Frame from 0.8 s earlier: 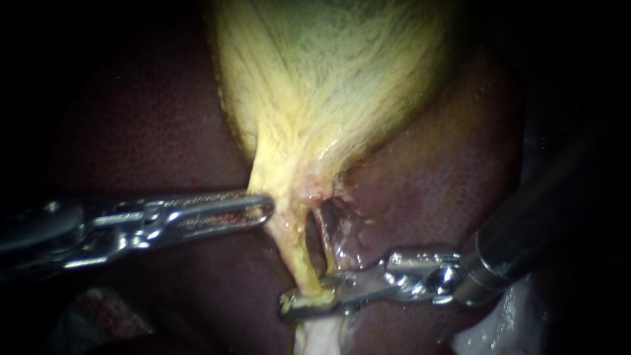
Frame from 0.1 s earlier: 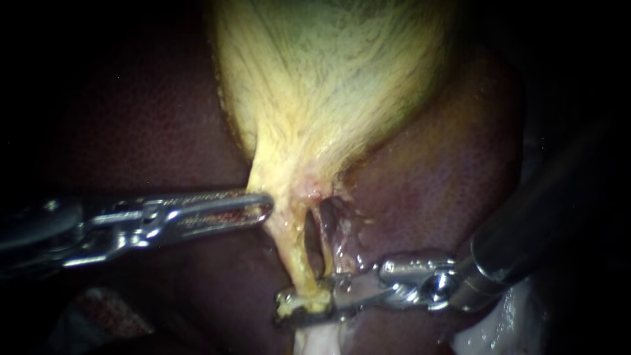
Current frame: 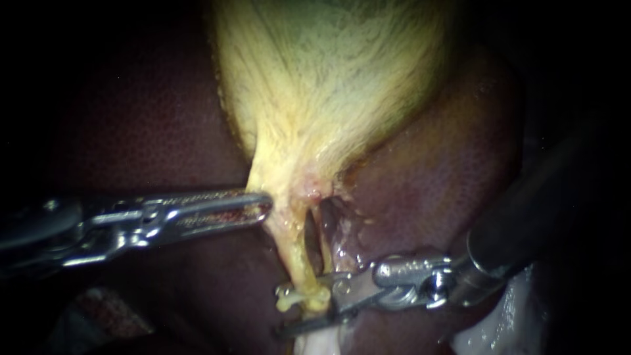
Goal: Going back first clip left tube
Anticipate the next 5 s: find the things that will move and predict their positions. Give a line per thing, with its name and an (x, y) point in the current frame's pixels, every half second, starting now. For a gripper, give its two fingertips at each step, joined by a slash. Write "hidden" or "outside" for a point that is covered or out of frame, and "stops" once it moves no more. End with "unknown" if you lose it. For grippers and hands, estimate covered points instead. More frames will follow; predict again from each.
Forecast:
translucent surgical clip: (303, 300) (300, 291) (304, 285) (310, 287) (306, 289) (293, 286) (289, 280) (292, 272) (292, 281) (290, 289) (285, 287)
right gripper: (277, 290)/(274, 332) (272, 279)/(277, 329) (276, 268)/(285, 324) (284, 271)/(290, 328) (280, 275)/(283, 330) (264, 273)/(267, 327) (261, 267)/(264, 321) (262, 258)/(265, 314) (263, 269)/(265, 323) (263, 277)/(264, 331) (257, 275)/(259, 330)

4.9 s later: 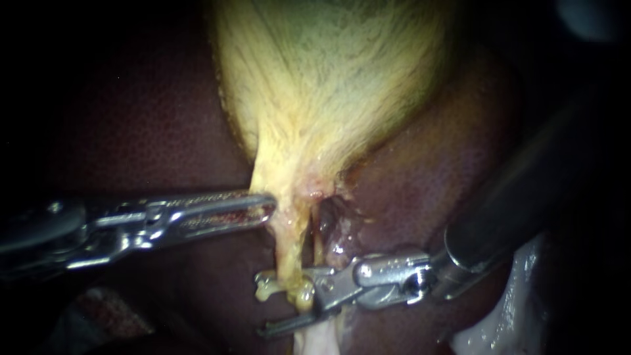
translucent surgical clip: (285, 289) (287, 281) (290, 274) (292, 266) (293, 276) (296, 284) (295, 280) (293, 270) (299, 285) stops
left gripper: (277, 204)/(274, 210) (274, 202)/(271, 208) (271, 200)/(268, 206) (268, 198)/(265, 204) (272, 193)/(269, 199) (274, 188)/(271, 194) (273, 193)/(270, 199) (272, 203)/(269, 209) stops
right gripper: (256, 277)/(258, 331) (259, 269)/(261, 324) (261, 261)/(264, 316) (263, 252)/(266, 309) (264, 263)/(267, 319) (267, 271)/(270, 327) (266, 267)/(270, 324) (263, 257)/(267, 314) (268, 246)/(271, 302) (285, 243)/(288, 301) (322, 236)/(327, 297)

